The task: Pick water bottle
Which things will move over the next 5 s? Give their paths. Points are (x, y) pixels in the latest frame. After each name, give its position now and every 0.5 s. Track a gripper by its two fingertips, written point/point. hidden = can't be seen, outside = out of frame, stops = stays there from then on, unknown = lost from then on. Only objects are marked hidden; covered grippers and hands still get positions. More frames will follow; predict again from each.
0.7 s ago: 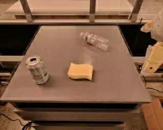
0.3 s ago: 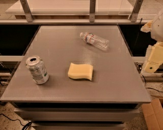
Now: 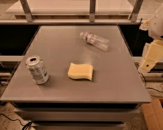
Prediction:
clear plastic water bottle: (96, 41) (96, 41) (96, 41) (96, 41) (96, 41) (96, 41) (95, 41) (94, 41) (93, 37) (93, 32) (94, 26)
robot gripper: (142, 72)/(139, 68) (125, 60)/(125, 55) (108, 50)/(110, 45) (99, 44)/(102, 40) (93, 43)/(98, 38) (89, 45)/(94, 38) (88, 45)/(93, 39) (88, 44)/(92, 40) (88, 40)/(91, 36) (89, 35)/(92, 31) (89, 30)/(92, 26)

